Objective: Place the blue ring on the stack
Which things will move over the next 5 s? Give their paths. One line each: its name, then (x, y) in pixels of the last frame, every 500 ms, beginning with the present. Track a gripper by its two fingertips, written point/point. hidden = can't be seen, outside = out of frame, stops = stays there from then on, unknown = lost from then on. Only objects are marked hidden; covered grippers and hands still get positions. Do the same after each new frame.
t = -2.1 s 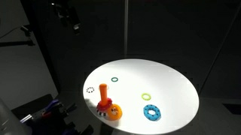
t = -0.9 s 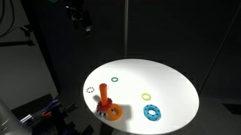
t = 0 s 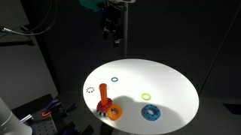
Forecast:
gripper: (115, 48)/(106, 41) (123, 60)/(114, 53) (135, 65)/(124, 59) (136, 67)/(125, 60) (136, 70)/(126, 62) (143, 81)/(133, 72) (149, 94)/(138, 84) (153, 99)/(141, 90) (154, 105)/(142, 95) (152, 110)/(141, 100) (151, 111)/(140, 101)

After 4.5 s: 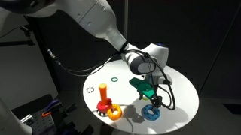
blue ring: (152, 112) (152, 112) (152, 112) (152, 112) (152, 111) (152, 103) (148, 89) (137, 80) (124, 75) (113, 74) (109, 77)
gripper: (152, 110)/(141, 100) (151, 111)/(140, 101) (152, 111)/(141, 102) (151, 112)/(140, 103) (148, 112)/(142, 107) (149, 102)/(145, 99) (146, 88)/(141, 86) (134, 79)/(130, 77) (121, 75)/(116, 72) (110, 74)/(106, 72) (105, 77)/(101, 75)

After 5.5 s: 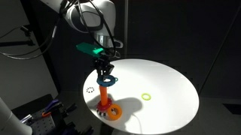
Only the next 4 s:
blue ring: (106, 81) (104, 82) (104, 84) (104, 85) (103, 85) (102, 86) (102, 88) (103, 101) (103, 101)
gripper: (103, 81)/(99, 78) (101, 82)/(97, 80) (102, 84)/(98, 82) (101, 85)/(97, 83) (101, 85)/(97, 83) (100, 85)/(96, 83) (100, 86)/(96, 83) (102, 88)/(93, 81) (102, 88)/(93, 81)

